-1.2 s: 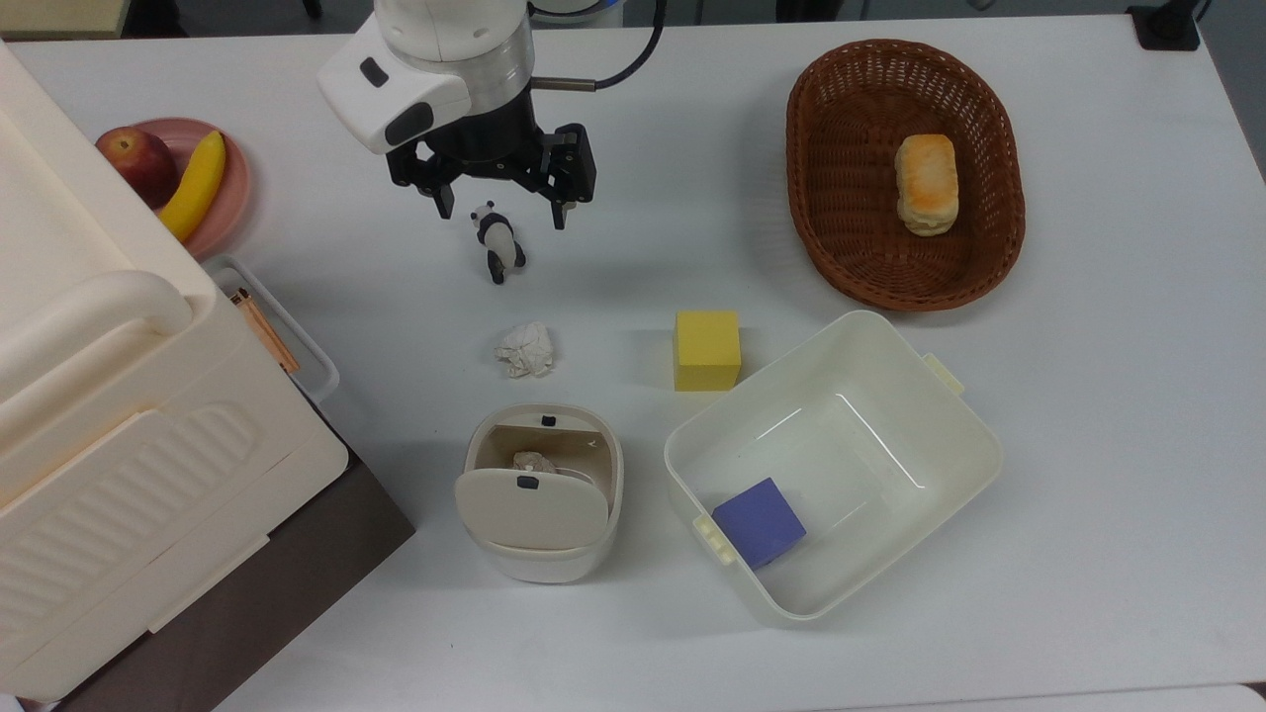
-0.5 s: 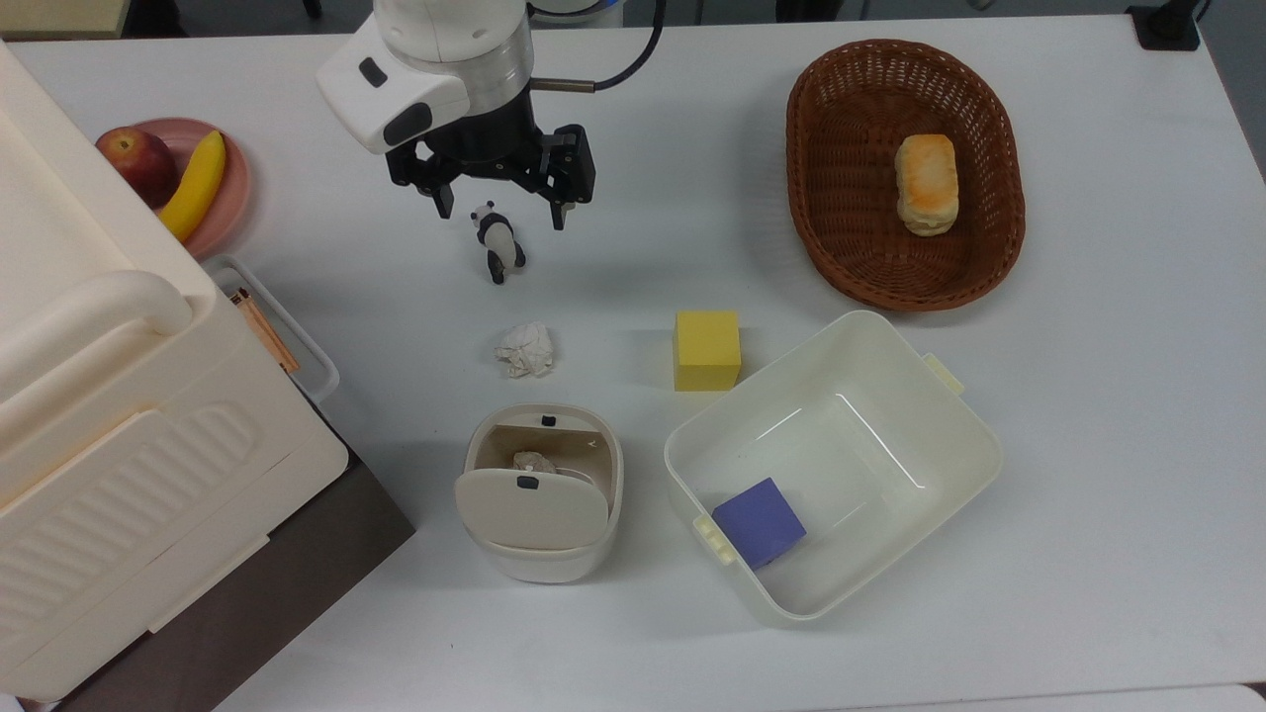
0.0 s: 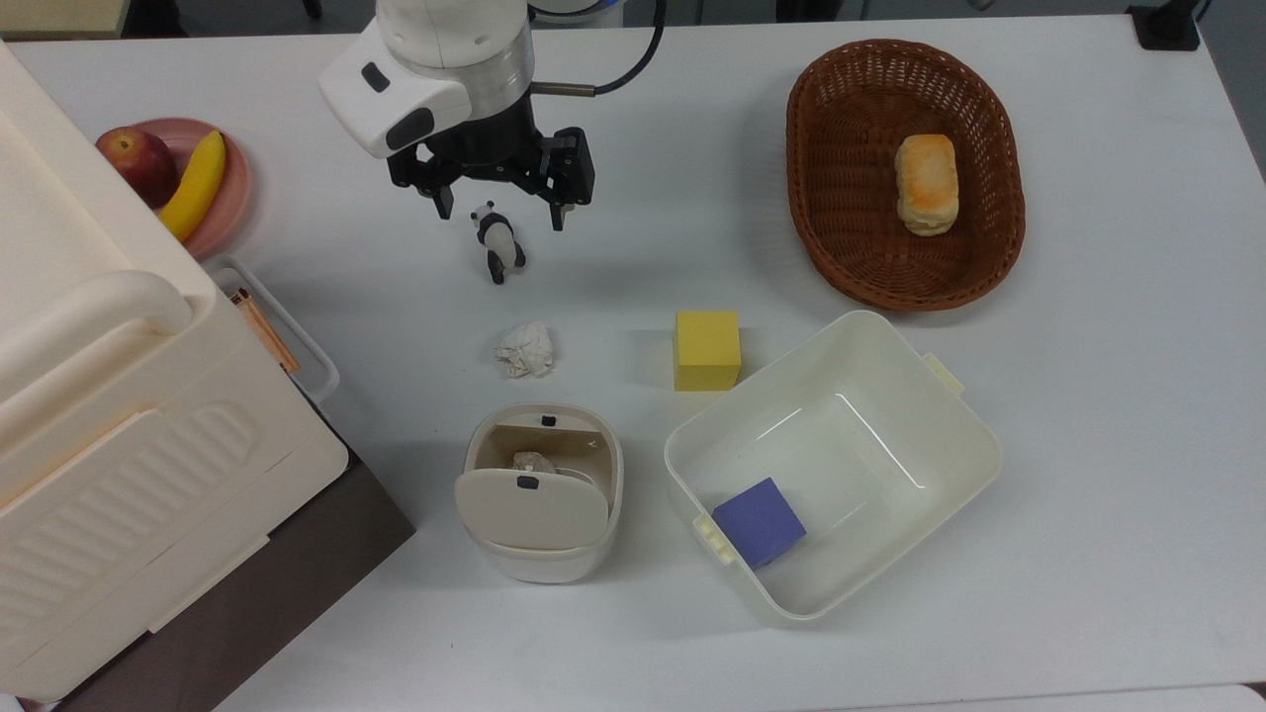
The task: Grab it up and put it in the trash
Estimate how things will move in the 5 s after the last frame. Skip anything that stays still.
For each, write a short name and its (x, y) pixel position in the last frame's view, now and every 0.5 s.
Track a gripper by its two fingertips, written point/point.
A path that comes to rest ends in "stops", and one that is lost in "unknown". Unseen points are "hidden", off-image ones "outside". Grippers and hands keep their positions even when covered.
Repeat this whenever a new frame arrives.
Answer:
crumpled white paper ball: (526, 350) (526, 350) (526, 350) (526, 350) (526, 350) (523, 350) (517, 339) (504, 340) (503, 379) (532, 471) hidden
gripper: (451, 209)/(553, 219) (461, 215)/(544, 222) (474, 251)/(561, 256) (501, 321)/(580, 324) (505, 348)/(580, 349) (479, 347)/(552, 349) (500, 342)/(537, 342) (473, 309)/(515, 310) (472, 376)/(518, 380) (437, 390)/(547, 408) (417, 272)/(524, 297)

